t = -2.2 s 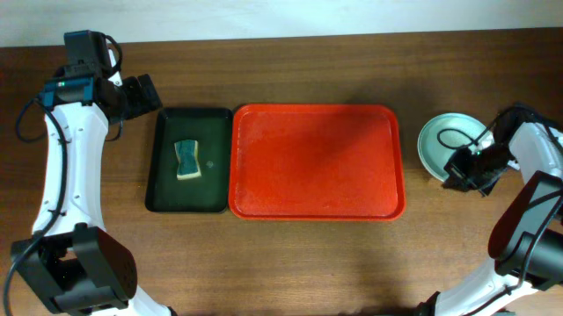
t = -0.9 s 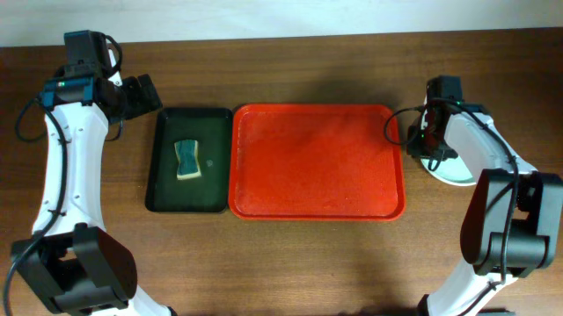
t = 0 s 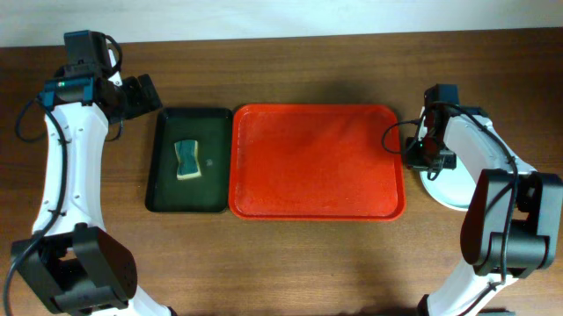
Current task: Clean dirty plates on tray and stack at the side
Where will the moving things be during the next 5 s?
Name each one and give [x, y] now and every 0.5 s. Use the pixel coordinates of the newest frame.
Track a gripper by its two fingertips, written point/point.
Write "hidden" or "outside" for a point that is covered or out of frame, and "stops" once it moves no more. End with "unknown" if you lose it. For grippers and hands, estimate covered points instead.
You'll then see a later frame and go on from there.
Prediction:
stack of pale green plates: [460, 174] [457, 173] [457, 173] [455, 171] [447, 164] stops
robot's right gripper: [418, 168]/[421, 168] [405, 158]/[419, 160] [413, 142]/[432, 152] [412, 141]/[430, 152] [400, 123]/[418, 137] [400, 118]/[425, 126] [412, 109]/[453, 111] [412, 109]/[453, 111] [459, 96]/[522, 92] [470, 206]/[554, 180] [449, 285]/[525, 263]

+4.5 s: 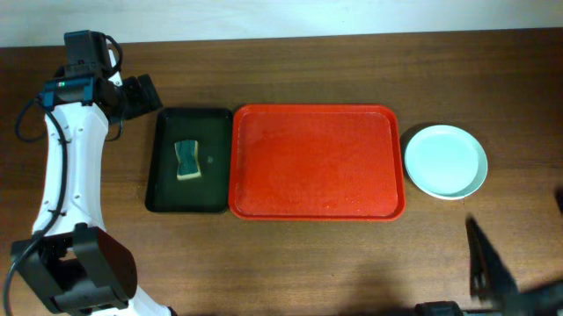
robot's left gripper: [110, 115]/[152, 98] [110, 115]/[152, 98] [110, 115]/[152, 98] [110, 115]/[152, 98] [110, 115]/[152, 98] [110, 115]/[152, 98] [110, 115]/[152, 98] [111, 115]/[153, 98] [111, 87]/[168, 74] [94, 145]/[155, 134] [131, 206]/[180, 199]
robot's right gripper: [470, 206]/[554, 180] [449, 285]/[525, 263] [413, 200]/[479, 180] [384, 191]/[435, 174] [383, 196]/[429, 186] [388, 194]/[434, 187] stops

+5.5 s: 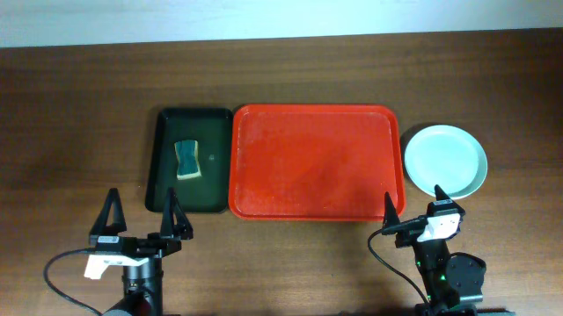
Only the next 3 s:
robot's left gripper: [115, 188]/[167, 187] [132, 202]/[176, 193] [136, 202]/[184, 199] [142, 201]/[190, 200] stops

